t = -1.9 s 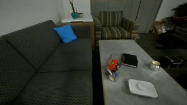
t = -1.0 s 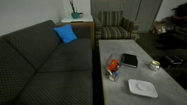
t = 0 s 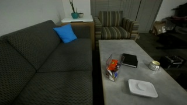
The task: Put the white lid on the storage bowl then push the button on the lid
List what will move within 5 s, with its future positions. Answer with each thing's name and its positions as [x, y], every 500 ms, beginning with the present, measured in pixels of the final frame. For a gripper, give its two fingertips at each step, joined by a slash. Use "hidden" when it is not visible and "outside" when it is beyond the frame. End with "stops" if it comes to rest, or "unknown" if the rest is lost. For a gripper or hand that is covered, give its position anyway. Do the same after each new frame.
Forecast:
gripper: outside outside outside outside outside outside outside [184, 57]/[175, 61] [172, 71]/[162, 73] [171, 69]/[161, 71] [170, 70]/[161, 74]

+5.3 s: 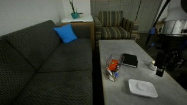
white lid with push button: [143, 88] [143, 88] [143, 88] [143, 88] [143, 88] [143, 88] [142, 88] [141, 88] [143, 87] [147, 85] [152, 77]
gripper: [169, 70]/[160, 75] [161, 71]/[152, 77] [155, 75]/[146, 80] [151, 82]/[142, 87] [149, 81]/[140, 86] [147, 85]/[138, 89] [146, 84]/[136, 88] [143, 84]/[136, 86] [144, 85]/[136, 86] [150, 82]/[142, 82] [152, 73]/[146, 76]

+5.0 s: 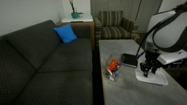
white lid with push button: [152, 77] [152, 76] [153, 73] [150, 61] [146, 54] [146, 54] [142, 50] [129, 40] [114, 36] [112, 45] [113, 49]
gripper: [152, 73]/[146, 76] [154, 72]/[148, 75] [154, 70]/[149, 74] [149, 56]/[146, 61] [145, 51]/[143, 55] [145, 51]/[143, 55] [142, 46]/[140, 51] [130, 35]/[129, 40] [113, 32]/[114, 36] [111, 41]/[113, 45] [112, 46]/[115, 49]

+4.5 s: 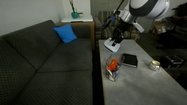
white lid with push button: [112, 45] [113, 49] [112, 49] [110, 53] [112, 55] [115, 57] [117, 59] stops
gripper: [112, 42]/[113, 46] [112, 46]/[114, 49] [112, 45]/[114, 48] [110, 48]/[112, 52] [110, 51]/[112, 55] [115, 54]/[118, 57] [116, 56]/[119, 60] [115, 57]/[118, 60] [117, 56]/[119, 60] [116, 55]/[120, 60] [114, 51]/[118, 58]

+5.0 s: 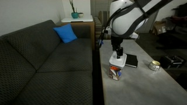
gripper: [114, 51]/[118, 58] [111, 48]/[116, 55] [112, 50]/[113, 54] [116, 53]/[116, 53] [119, 56]/[119, 56] [119, 56]/[119, 56] [117, 55]/[117, 55] [117, 55]/[117, 55] [117, 57]/[117, 57] [117, 58]/[117, 58] [117, 58]/[117, 58]

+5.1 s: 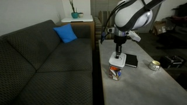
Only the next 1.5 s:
gripper: [117, 58]/[117, 58] [116, 52]/[116, 52] [115, 49]/[116, 51] [115, 46]/[117, 51]

